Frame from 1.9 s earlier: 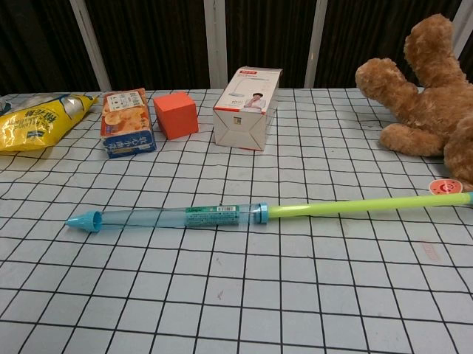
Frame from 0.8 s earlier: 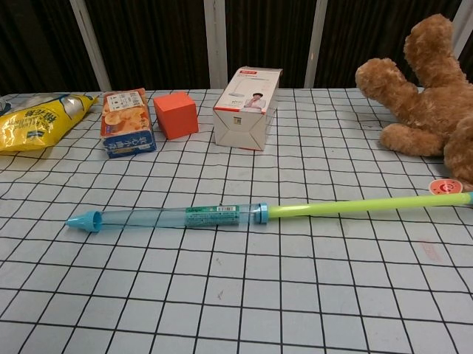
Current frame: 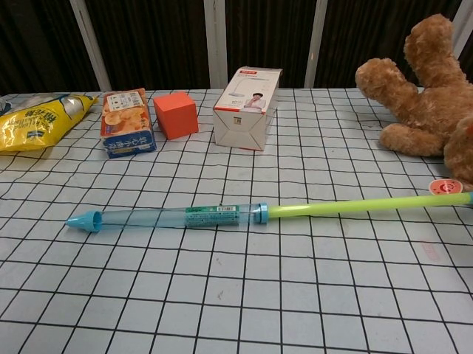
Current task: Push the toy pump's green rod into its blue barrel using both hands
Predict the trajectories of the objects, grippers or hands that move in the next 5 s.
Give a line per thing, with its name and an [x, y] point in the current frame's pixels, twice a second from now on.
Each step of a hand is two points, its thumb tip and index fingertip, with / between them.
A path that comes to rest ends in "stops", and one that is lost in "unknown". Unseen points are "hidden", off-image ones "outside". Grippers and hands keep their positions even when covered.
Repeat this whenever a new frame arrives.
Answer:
left hand: outside outside outside outside outside outside outside outside [38, 217]/[53, 178] [78, 220]/[87, 191] [94, 227]/[100, 203]
right hand: [472, 176]/[468, 133] [448, 189]/[430, 158] [461, 202]/[449, 181] [465, 205]/[456, 187] [471, 207]/[464, 190] [472, 210]/[471, 192] [472, 207]/[471, 189] [472, 203]/[472, 184] stops

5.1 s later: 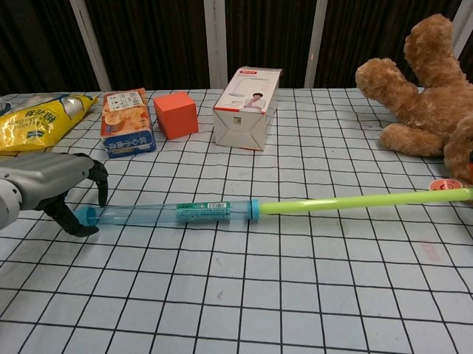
blue and green toy pump: [280, 208] [279, 206] [277, 201] [275, 193] [276, 194] [276, 197] [275, 199] [274, 200] [267, 200] [258, 203] [254, 206]
left hand: [98, 229]/[103, 206] [98, 227]/[101, 205] [94, 219]/[95, 200] [94, 206]/[94, 188] [100, 205]/[100, 186] [107, 206]/[108, 186] [117, 210]/[117, 190] [126, 211]/[126, 191] [129, 209]/[128, 190] [127, 209]/[126, 189] [124, 210]/[127, 186]
right hand: [472, 203]/[472, 184] [472, 203]/[472, 184] [471, 201]/[472, 183] [463, 200]/[466, 183] [455, 203]/[456, 185] [440, 208]/[440, 190] [421, 208]/[421, 190] [407, 210]/[407, 192] [393, 211]/[393, 194] [376, 216]/[376, 199] [367, 217]/[365, 198]

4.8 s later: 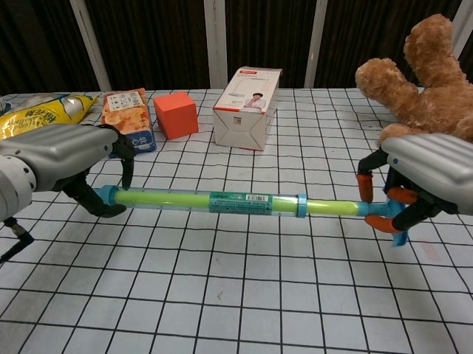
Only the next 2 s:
blue and green toy pump: [253, 204] [255, 209] [254, 227] [253, 234] [253, 234]
left hand: [125, 208]/[125, 189] [123, 214]/[131, 182] [95, 208]/[116, 148] outside outside
right hand: [366, 219]/[367, 201] [369, 215]/[363, 193] [420, 207]/[392, 147] outside outside

